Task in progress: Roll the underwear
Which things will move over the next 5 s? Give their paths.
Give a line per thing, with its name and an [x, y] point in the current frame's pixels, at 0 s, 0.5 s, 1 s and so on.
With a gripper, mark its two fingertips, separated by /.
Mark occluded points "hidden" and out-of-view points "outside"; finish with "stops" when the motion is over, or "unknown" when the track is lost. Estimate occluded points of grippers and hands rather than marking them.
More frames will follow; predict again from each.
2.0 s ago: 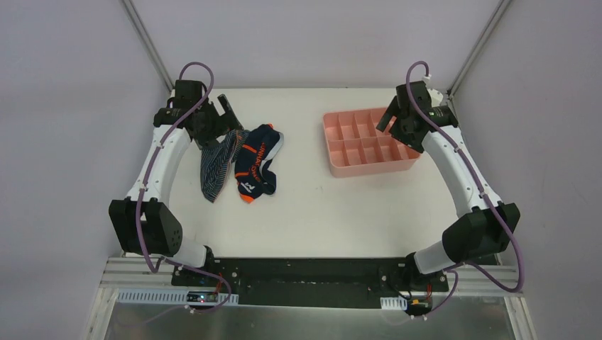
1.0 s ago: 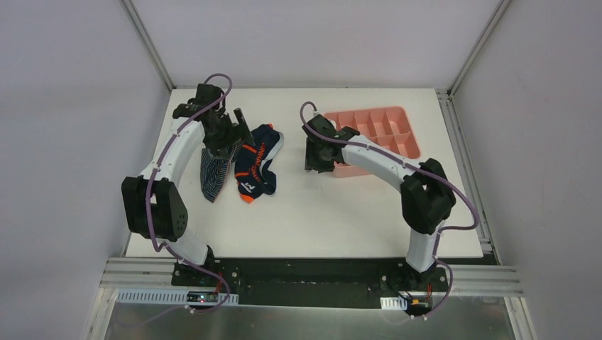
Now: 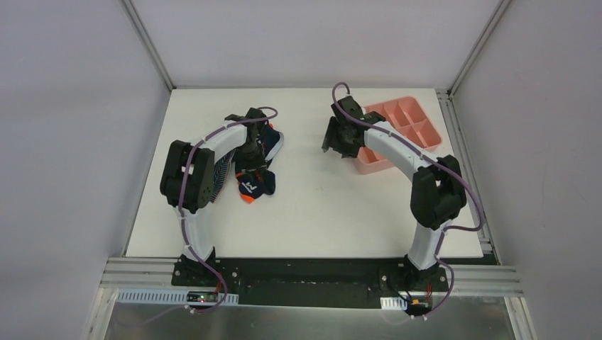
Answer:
navy underwear with orange trim: [258, 162] [262, 156] [280, 161] [279, 161] [274, 159] [273, 159] [274, 161] [279, 167] [288, 173] stops
robot's left gripper: [254, 180]/[261, 178] [271, 149]/[273, 149] [261, 179]/[277, 179] [255, 197]/[259, 196] [236, 155]/[237, 155] [239, 165]/[250, 162] [251, 187]/[260, 184] [252, 189]/[261, 186] [248, 161]/[260, 159] [238, 193]/[255, 188] [238, 196]/[249, 191]
robot's right gripper: [327, 150]/[343, 155] [344, 132]/[360, 140] [335, 135]/[352, 144] [314, 149]/[328, 153] [307, 141]/[321, 145] [301, 130]/[319, 133] [303, 127]/[304, 127] [323, 153]/[323, 153] [322, 173]/[334, 176] [334, 176]/[346, 181] [332, 175]/[343, 179]

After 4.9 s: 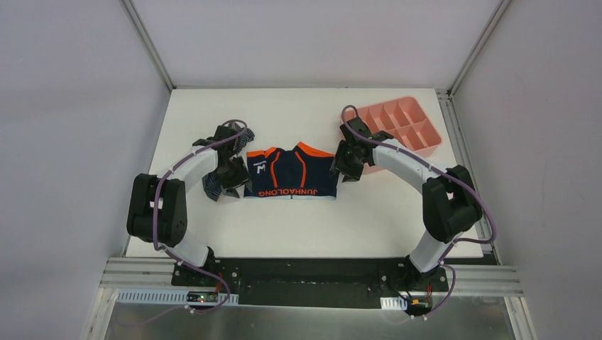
pink compartment tray: [391, 134] [391, 134] [391, 134] [391, 134] [391, 134] [390, 133] [395, 117] stops
robot's right gripper: [332, 175]/[343, 179] [332, 175]/[343, 179] [332, 175]/[343, 180] [336, 190]/[346, 196] [334, 189]/[341, 194] [342, 182]/[351, 187] [358, 156]/[368, 161] [355, 144]/[368, 151] [345, 179]/[356, 187] [338, 188]/[343, 193] [340, 190]/[340, 190]

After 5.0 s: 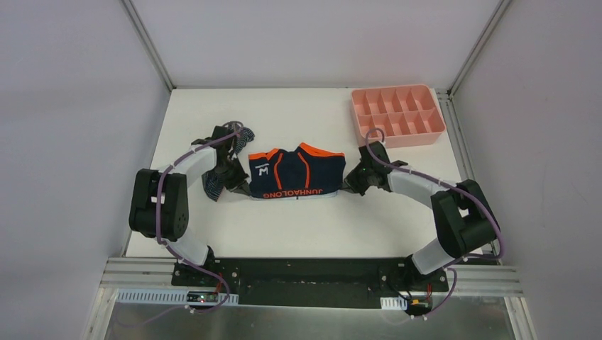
navy underwear with orange trim: [297, 173] [300, 108] [297, 177] [300, 186] [302, 187] [305, 192] [309, 198] [311, 199] [315, 196] stops
robot's left gripper: [249, 193]/[250, 192] [248, 95]/[249, 95] [249, 200]/[261, 192] [259, 169]/[261, 167] [261, 188]/[262, 187] [271, 211]/[273, 210] [266, 198]/[267, 198] [265, 213]/[266, 213] [289, 210]/[291, 209] [258, 219]/[266, 215] [257, 221]/[266, 217]
robot's right gripper: [340, 186]/[340, 186] [350, 91]/[350, 91] [341, 177]/[350, 182] [346, 168]/[347, 168] [345, 183]/[345, 183] [353, 181]/[354, 181] [347, 188]/[350, 190] [355, 193]/[357, 194] [348, 168]/[352, 169] [314, 215]/[322, 213] [304, 244]/[313, 237]

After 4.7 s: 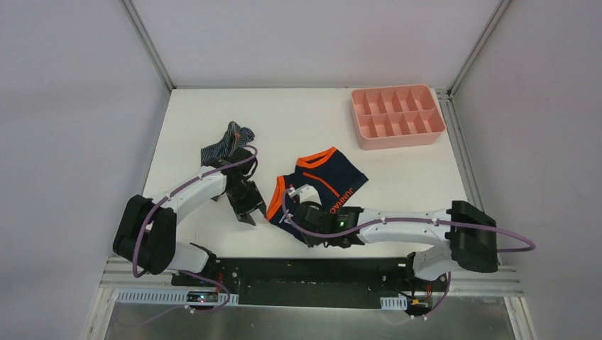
robot's right gripper: [307, 235]/[315, 230] [302, 243]/[312, 236] [302, 242]/[312, 236] [302, 241]/[312, 236] [303, 244]/[312, 238] [304, 245]/[312, 239] [306, 245]/[313, 240] [309, 246]/[316, 241] [300, 242]/[307, 236] [304, 244]/[308, 241] [305, 242]/[305, 242]

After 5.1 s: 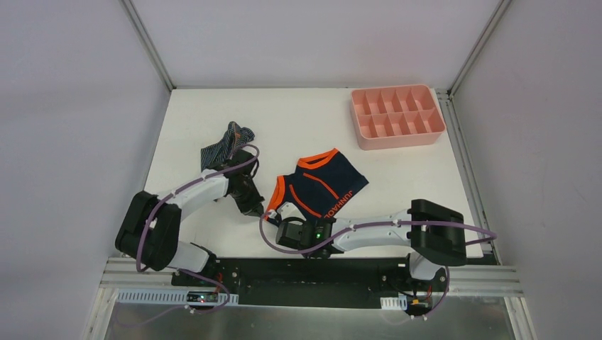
navy underwear with orange trim: [316, 195] [310, 200] [307, 194] [310, 187] [314, 186] [316, 184] stops
robot's left gripper: [262, 215]/[263, 215] [255, 214]/[256, 213] [269, 172]/[270, 172] [299, 151]/[300, 150] [316, 151]/[317, 151] [320, 152]/[321, 151] [318, 155]/[331, 148] [311, 146]/[314, 145] [302, 171]/[303, 171] [303, 163]/[304, 163] [291, 172]/[292, 172]
robot's right gripper: [306, 244]/[306, 244] [300, 243]/[300, 243] [311, 213]/[311, 213] [329, 196]/[329, 196] [341, 193]/[341, 193] [343, 191]/[343, 191] [343, 190]/[352, 190] [346, 185]/[347, 185] [349, 191]/[349, 191] [353, 186]/[353, 186] [337, 177]/[337, 177]

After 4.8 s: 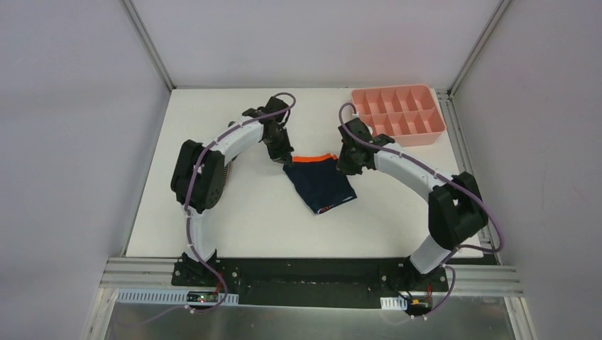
navy underwear with orange trim: [320, 183] [321, 184] [323, 184] [323, 184] [323, 184] [325, 193] [326, 202] [326, 202] [326, 203] [328, 205] [330, 208]
robot's left gripper: [292, 165]/[293, 165] [291, 172]/[292, 172] [307, 184]/[308, 184] [309, 186]/[310, 186] [321, 200]/[322, 200] [311, 209]/[312, 209] [301, 193]/[301, 193] [294, 214]/[295, 214] [296, 215]/[297, 215] [301, 216]/[302, 215] [297, 204]/[298, 204]
robot's right gripper: [340, 172]/[340, 172] [341, 179]/[341, 179] [334, 193]/[334, 193] [337, 195]/[337, 195] [352, 186]/[352, 186] [348, 208]/[348, 208] [355, 196]/[355, 196] [352, 188]/[352, 188] [352, 191]/[352, 191] [354, 193]/[354, 193] [348, 216]/[348, 216]

